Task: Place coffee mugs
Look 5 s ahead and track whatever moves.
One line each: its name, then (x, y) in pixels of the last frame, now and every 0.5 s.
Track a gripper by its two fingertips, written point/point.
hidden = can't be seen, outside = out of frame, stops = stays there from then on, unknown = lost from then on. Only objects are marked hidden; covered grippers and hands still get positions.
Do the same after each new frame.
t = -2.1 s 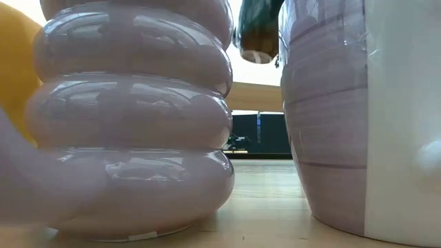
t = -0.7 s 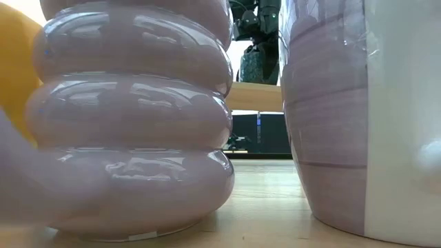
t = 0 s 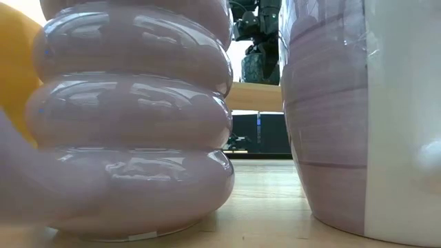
right gripper: (267, 79)/(256, 73) (267, 75)/(259, 70) (267, 73)/(260, 69) (268, 69)/(264, 65) (271, 56)/(272, 54) (273, 45)/(281, 44) outside outside outside outside (226, 31)/(217, 27)

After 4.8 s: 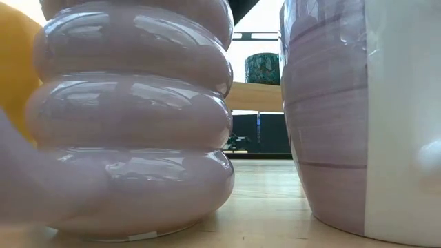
light green mug: hidden hidden hidden (249, 33) (244, 39) (238, 45) (235, 59) (234, 64) stops
right gripper: (219, 36)/(210, 31) (237, 24)/(226, 21) (255, 12)/(242, 10) (272, 0)/(258, 0) (262, 17)/(249, 15) (251, 33)/(241, 31) (246, 55)/(237, 52) (244, 61)/(235, 58) outside outside outside

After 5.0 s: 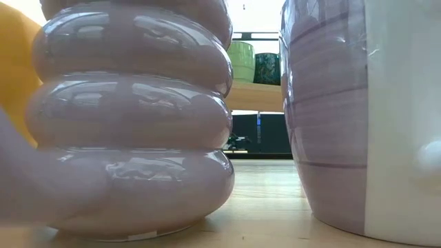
left gripper: outside outside (248, 19)/(230, 24) (248, 38)/(239, 43) (244, 50)/(237, 50) (241, 57)/(234, 56) (238, 61)/(231, 59) (238, 59)/(230, 57) (237, 50)/(229, 50) outside outside

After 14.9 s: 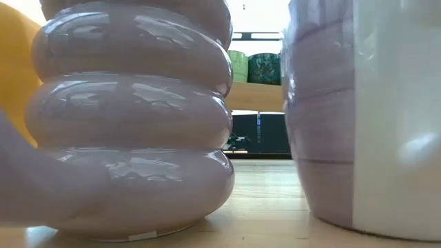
purple and white mug: (383, 103) (380, 93) (361, 55) (314, 27) (275, 10) (267, 31) (262, 40) (264, 54) (265, 63) stops
right gripper: outside (440, 83)/(420, 76) (413, 65)/(393, 55) (348, 30)/(334, 24) (292, 10)/(283, 8) (280, 36)/(272, 32) (277, 43)/(269, 39) (278, 54)/(271, 51) (280, 57)/(271, 55) (279, 41)/(269, 41) (263, 22)/(255, 24)

